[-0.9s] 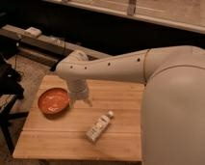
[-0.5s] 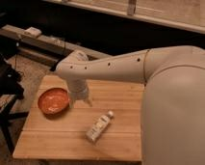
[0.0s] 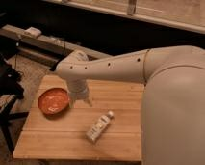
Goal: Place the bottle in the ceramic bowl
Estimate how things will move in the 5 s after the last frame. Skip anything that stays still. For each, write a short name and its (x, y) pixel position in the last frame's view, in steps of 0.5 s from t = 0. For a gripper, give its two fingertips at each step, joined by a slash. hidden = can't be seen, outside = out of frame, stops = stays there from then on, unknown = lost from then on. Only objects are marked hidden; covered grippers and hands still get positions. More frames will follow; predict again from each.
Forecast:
plastic bottle with white label: (99, 127) (99, 127) (99, 127) (99, 127) (99, 127) (99, 127) (99, 127) (99, 128) (99, 128) (98, 128) (93, 118)
robot's right gripper: (73, 109)/(92, 107) (73, 109)/(93, 107) (73, 109)/(93, 107) (73, 109)/(93, 107) (76, 111)/(95, 110) (87, 116)/(106, 117) (91, 118)/(109, 121) (94, 120)/(112, 122) (94, 121)/(111, 125) (99, 123)/(106, 125) (97, 115)/(98, 115)

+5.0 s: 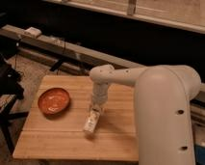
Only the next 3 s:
plastic bottle with white label: (93, 118) (83, 108) (74, 98) (64, 89) (60, 92) (55, 96) (51, 100)
robot's right gripper: (97, 115)/(98, 115) (85, 103)/(86, 103) (73, 93)/(74, 93) (63, 86)/(67, 86) (53, 89)/(68, 87) (48, 90)/(67, 88) (48, 90)/(67, 88)

